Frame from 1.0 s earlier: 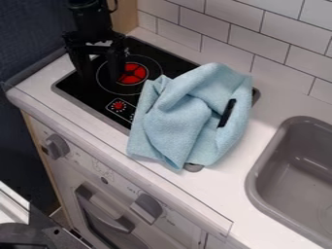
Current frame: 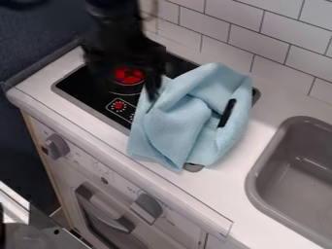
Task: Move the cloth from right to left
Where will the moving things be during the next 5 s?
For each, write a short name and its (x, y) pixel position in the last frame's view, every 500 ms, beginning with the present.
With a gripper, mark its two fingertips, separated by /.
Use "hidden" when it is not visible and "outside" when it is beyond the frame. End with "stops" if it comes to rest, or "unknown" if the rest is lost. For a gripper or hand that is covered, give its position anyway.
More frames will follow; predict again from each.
light blue cloth: (190, 116) (190, 117) (190, 118) (190, 118) (190, 113) (184, 102) (167, 86) (160, 78) (157, 80) (154, 80) (152, 80)
black robot gripper: (103, 87)/(153, 100) (145, 129)/(188, 143) (158, 152)/(193, 165) (161, 149)/(181, 157) (159, 119)/(169, 123) (145, 55)/(154, 60) (122, 38)/(130, 41) (100, 44)/(110, 47) (78, 46)/(102, 50) (66, 47)/(103, 56) (93, 59)/(135, 66)

